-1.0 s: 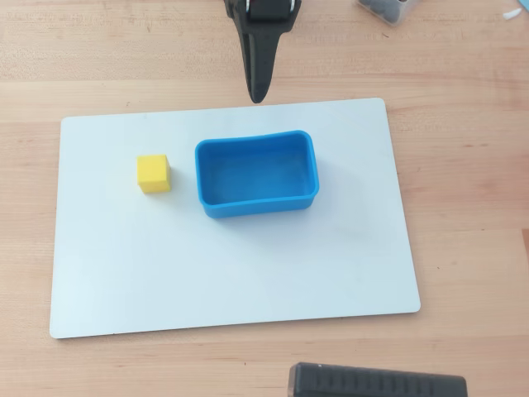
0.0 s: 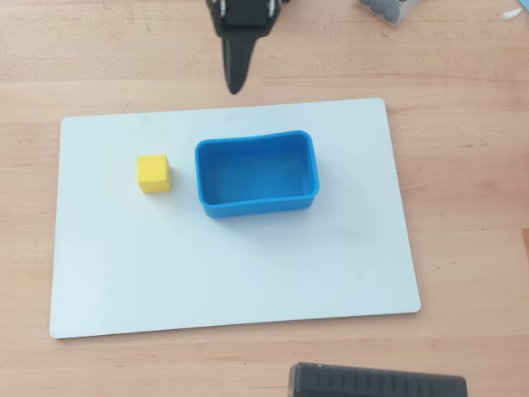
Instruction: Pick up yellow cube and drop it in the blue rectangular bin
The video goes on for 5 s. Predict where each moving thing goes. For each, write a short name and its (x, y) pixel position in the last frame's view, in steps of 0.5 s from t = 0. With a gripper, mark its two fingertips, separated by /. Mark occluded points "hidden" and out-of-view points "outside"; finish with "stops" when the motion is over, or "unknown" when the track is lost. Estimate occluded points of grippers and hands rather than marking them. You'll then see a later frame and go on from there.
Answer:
yellow cube: (154, 174) (154, 174) (154, 174) (154, 174) (154, 175) (154, 179) (155, 174) (176, 167) (193, 150) (266, 151) (262, 181)
gripper: (235, 94)/(235, 94) (198, 106)/(198, 106) (151, 139)/(151, 139) (149, 155)/(150, 160) (153, 157)/(152, 182) (143, 169)/(142, 194) (153, 169)/(151, 186) (176, 164)/(175, 179) (192, 146)/(191, 162) (264, 146)/(267, 161) (263, 145)/(267, 164)

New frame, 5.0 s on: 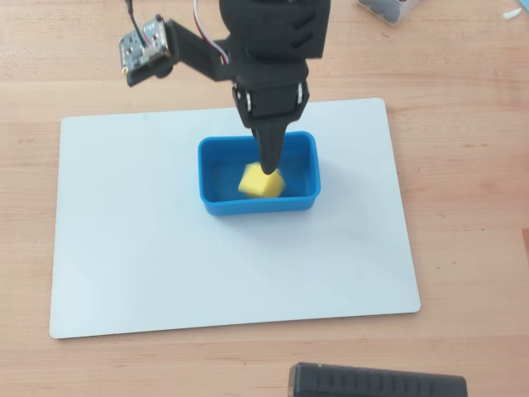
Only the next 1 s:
gripper: (263, 145)/(267, 164) (256, 107)/(257, 113) (244, 92)/(244, 92)

